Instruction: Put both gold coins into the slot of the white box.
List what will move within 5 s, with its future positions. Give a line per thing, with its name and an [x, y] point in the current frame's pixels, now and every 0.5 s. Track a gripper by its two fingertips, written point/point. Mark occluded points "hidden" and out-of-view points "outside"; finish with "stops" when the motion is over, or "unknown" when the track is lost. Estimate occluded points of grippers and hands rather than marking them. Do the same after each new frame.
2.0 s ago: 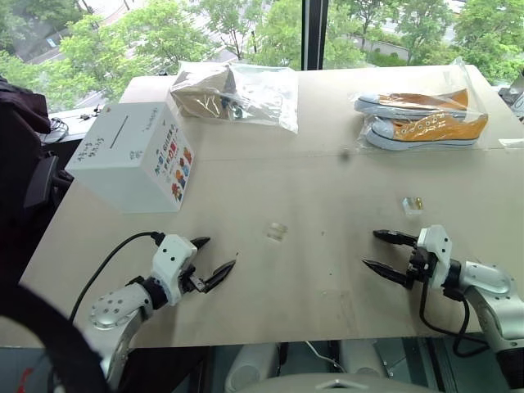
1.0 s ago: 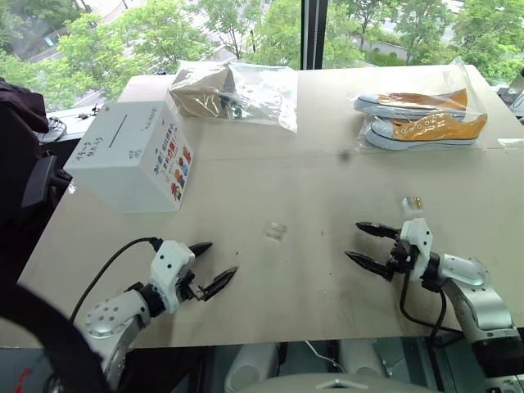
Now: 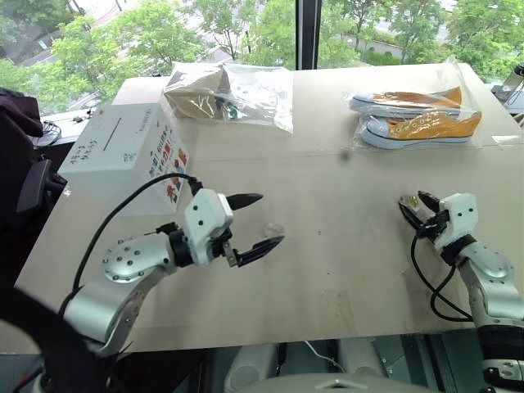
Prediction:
gold coin: [414, 201] [412, 198] [392, 181] [342, 149] [319, 147] [311, 154] [308, 159] [308, 160] [307, 162] stops
left gripper: [263, 196]/[284, 237] [266, 197]/[288, 236] [277, 187]/[298, 217] [298, 165]/[312, 177] [303, 163]/[310, 167] [306, 162]/[310, 165] [304, 162]/[308, 165] [304, 164]/[307, 166] [304, 166]/[307, 169] [305, 169]/[307, 171] [311, 174]/[314, 177]
right gripper: [418, 192]/[399, 202] [411, 190]/[407, 194] [391, 173]/[387, 177] [343, 141]/[339, 146] [316, 142]/[318, 138] [306, 149]/[309, 142] [301, 154]/[305, 147] [300, 155]/[303, 148] stops

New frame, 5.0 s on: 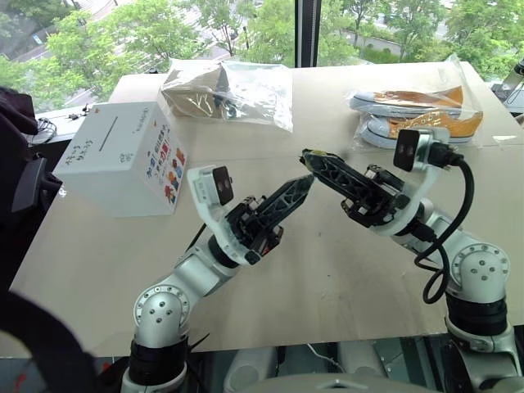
gold coin: [309, 165] [284, 245] [284, 246] [283, 246] [281, 246] [279, 243] [277, 244] [273, 243] [270, 242] [273, 241] [277, 228]
left gripper: [311, 174]/[314, 177] [303, 174]/[306, 177] [264, 168]/[266, 170] [227, 218]/[229, 222] [232, 245]/[234, 249] [234, 249]/[236, 252] stops
right gripper: [300, 158]/[304, 151] [289, 165]/[294, 174] [314, 162]/[308, 174] [308, 193]/[296, 223] [287, 222]/[282, 255] [280, 236]/[280, 253] [276, 236]/[276, 252] [271, 235]/[270, 251] [264, 240]/[264, 243] [268, 239]/[267, 243] [274, 220]/[269, 246]

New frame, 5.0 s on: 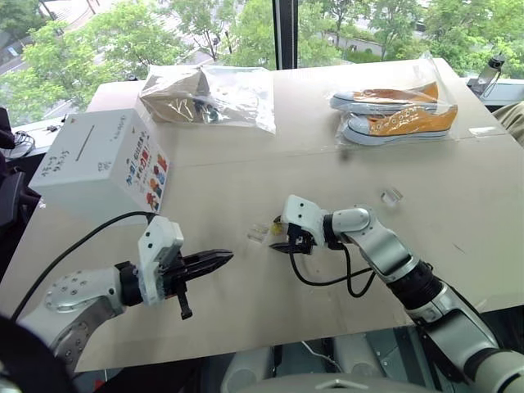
left gripper: [232, 252]/[233, 255] [230, 246]/[231, 250] [228, 241]/[229, 244] stops
right gripper: [274, 220]/[269, 246] [274, 223]/[271, 240] [274, 226]/[273, 234] [277, 225]/[276, 232] [283, 217]/[279, 233] [285, 213]/[280, 235] [278, 215]/[274, 238] [271, 217]/[268, 240] [266, 219]/[263, 241] [264, 219]/[261, 242] [268, 218]/[266, 238]

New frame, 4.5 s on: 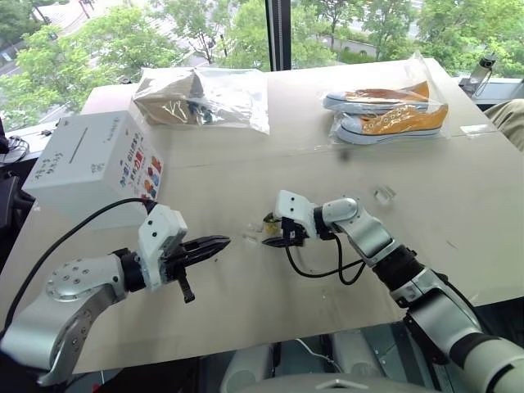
right gripper: [264, 219]/[261, 242] [268, 218]/[266, 238] [273, 216]/[271, 234] [275, 214]/[273, 233] [273, 217]/[272, 235] [271, 219]/[270, 237] [268, 220]/[268, 238] [264, 228]/[264, 233] [265, 228]/[264, 231] [277, 205]/[277, 208] [278, 195]/[277, 200]

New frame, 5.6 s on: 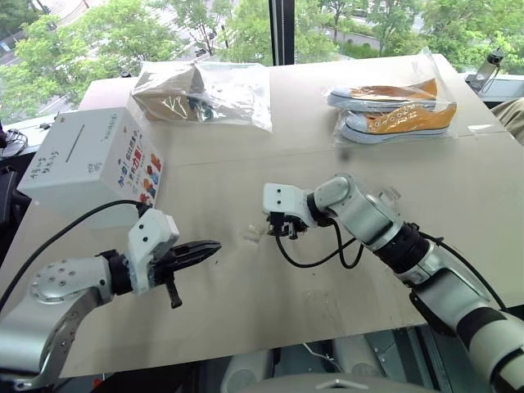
gold coin: [274, 227] [274, 228] [274, 228] [275, 225] [275, 225] [271, 225] [266, 226] [262, 225] [261, 222] [262, 217] [259, 204]
left gripper: [219, 242]/[221, 246] [220, 241]/[223, 244] [220, 240]/[223, 243] [221, 240]/[223, 244] [221, 242]/[223, 245] [221, 243]/[222, 247] [220, 244]/[222, 248] [220, 245]/[222, 248] [219, 240]/[221, 243] [218, 233]/[220, 236] [219, 218]/[222, 220]
right gripper: [269, 218]/[269, 233] [271, 219]/[270, 234] [271, 219]/[270, 233] [273, 221]/[273, 226] [276, 218]/[276, 229] [274, 217]/[273, 232] [269, 217]/[267, 232] [264, 218]/[262, 231] [262, 215]/[261, 228] [263, 210]/[261, 223] [260, 197]/[258, 211]

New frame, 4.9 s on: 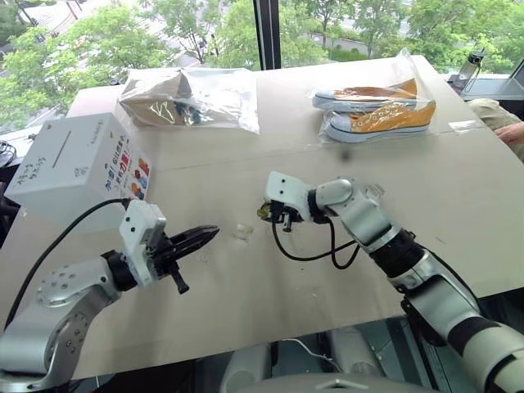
gold coin: [263, 213] [244, 170] [244, 159] [237, 161] [233, 165] [230, 165] [85, 92] [38, 129] [52, 134] [54, 140] hidden
left gripper: [217, 227]/[219, 229] [229, 182]/[232, 184] [225, 170]/[236, 174] [226, 162]/[235, 166] [231, 162]/[236, 165] [229, 164]/[232, 165] [85, 91]/[90, 93] [38, 128]/[43, 129] [53, 133]/[57, 136] [55, 139]/[59, 141] [40, 141]/[76, 140]
right gripper: [264, 205]/[262, 219] [244, 162]/[243, 179] [244, 150]/[242, 167] [236, 152]/[235, 169] [232, 155]/[233, 175] [232, 149]/[231, 185] [255, 103]/[236, 142] [242, 100]/[227, 135] [250, 97]/[232, 140] [253, 98]/[236, 142] [257, 108]/[241, 152]

